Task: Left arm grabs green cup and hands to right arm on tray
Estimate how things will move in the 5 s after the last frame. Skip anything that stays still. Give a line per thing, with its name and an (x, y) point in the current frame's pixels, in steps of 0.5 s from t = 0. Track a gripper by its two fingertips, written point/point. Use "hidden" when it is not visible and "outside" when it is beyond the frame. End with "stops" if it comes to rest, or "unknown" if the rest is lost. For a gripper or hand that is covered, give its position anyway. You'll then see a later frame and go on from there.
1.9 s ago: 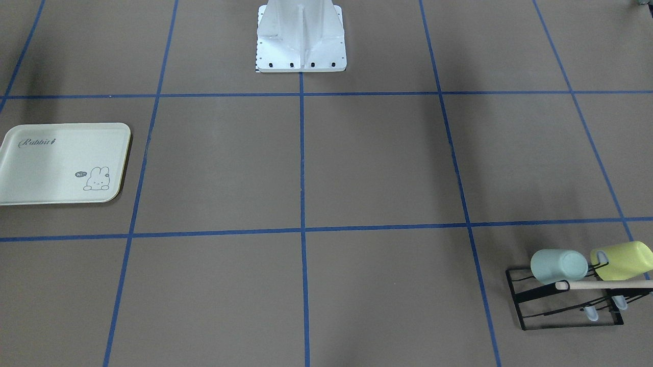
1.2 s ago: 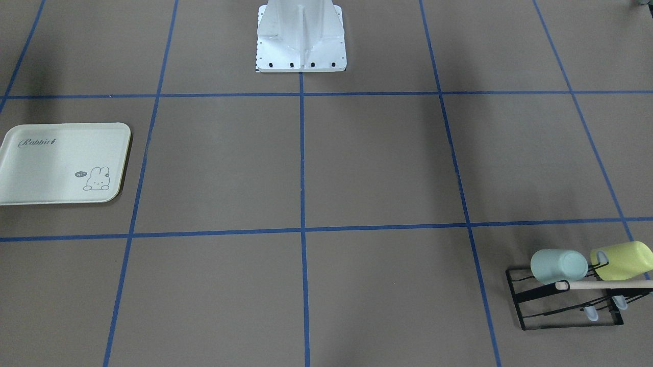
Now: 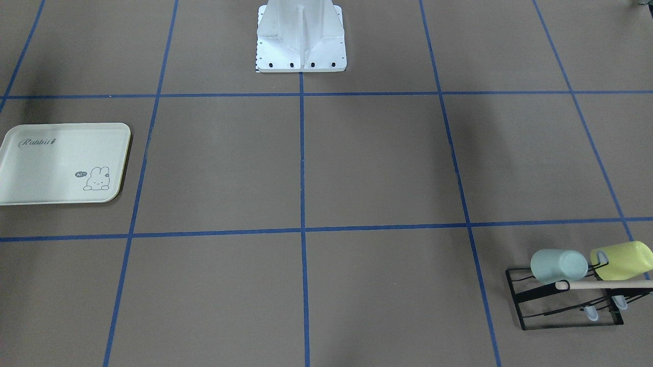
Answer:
pale green cup: (559, 265) (559, 265) (559, 265) (559, 265) (559, 265) (559, 265) (560, 265) (563, 265) (585, 258) (588, 239) (558, 211)
robot's left gripper: outside outside/(624, 199) (613, 244)/(566, 236) (594, 265)/(547, 257) (585, 267)/(540, 259) (585, 268)/(540, 261) (588, 271)/(544, 265) (580, 272)/(549, 267) (601, 269)/(567, 264) (636, 237)/(600, 230) (620, 208)/(586, 202)
robot's right gripper: outside (1, 163)/outside (77, 171)/(31, 189) (100, 171)/(55, 188) (100, 171)/(56, 189) (100, 171)/(56, 189) (101, 171)/(56, 189) (101, 171)/(57, 189) (102, 171)/(57, 189) (102, 170)/(57, 188) (119, 163)/(78, 183)

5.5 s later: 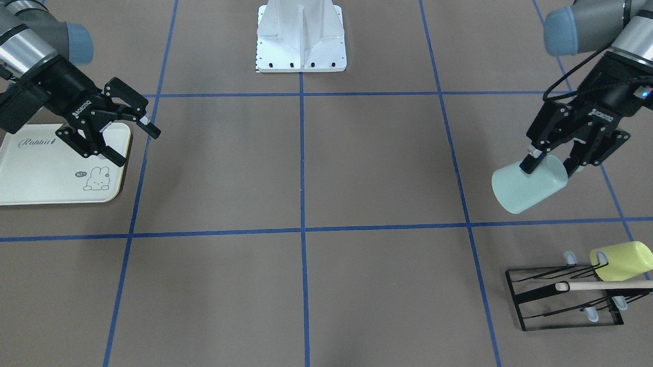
pale green cup: (530, 185) (466, 130) (403, 75) (359, 36) (332, 12) (319, 3) (314, 2) (310, 2) (306, 6) (303, 11) (294, 33)
robot's left gripper: (557, 186)/(528, 177) (473, 143)/(453, 125) (416, 83)/(404, 54) (368, 50)/(356, 17) (345, 26)/outside (332, 12)/outside (329, 12)/outside (329, 11)/outside (329, 11)/outside (336, 6)/outside (340, 15)/outside
robot's right gripper: (158, 137)/(125, 163) (224, 76)/(209, 115) outside/(276, 49) outside/(294, 19) outside/(296, 15) outside/(296, 16) outside/(296, 13) outside/(298, 8) outside outside outside/(283, 3)

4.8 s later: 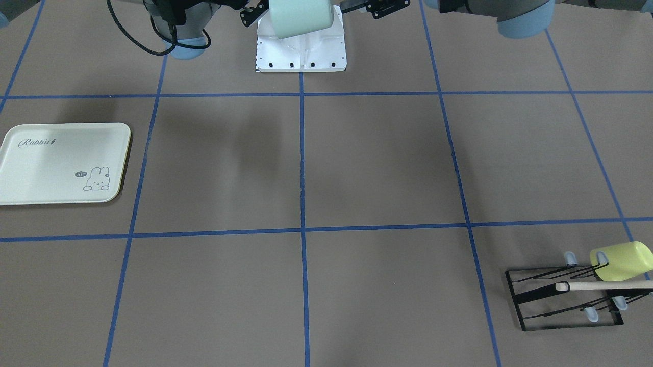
pale green cup: (301, 13) (283, 62) (261, 112) (204, 126) (139, 132) (75, 137) (38, 140) (26, 145) (23, 153) (26, 165) (37, 165)
robot's left gripper: (338, 8)/outside (347, 36)/outside (372, 92)/(350, 59) (425, 148)/(392, 130) (511, 173)/(472, 160) (631, 173)/(585, 160) outside/(652, 141) outside outside stops
robot's right gripper: outside (278, 38)/(278, 42) (269, 102)/(268, 104) (199, 133)/(197, 133) (133, 138)/(130, 138) (89, 137)/(86, 137) (59, 143)/(57, 143) (45, 142)/(42, 142) (43, 156)/(40, 156) (45, 167)/(42, 167) (55, 170)/(52, 170)

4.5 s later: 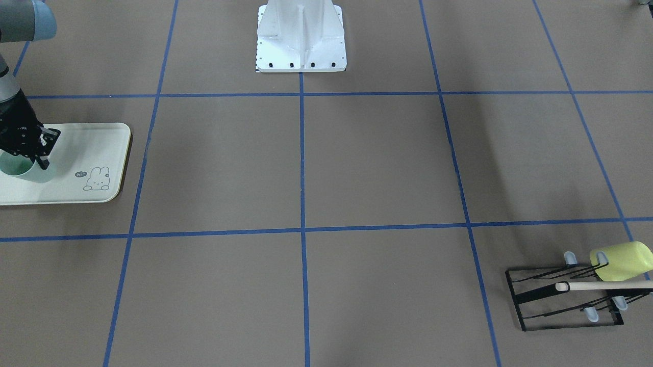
pale green cup: (27, 165) (38, 165) (48, 165) stops
robot's right gripper: (45, 167)/(42, 167) (55, 170)/(53, 170) (65, 169)/(54, 169) (69, 154)/(27, 157) (0, 139)/outside outside outside outside outside outside outside

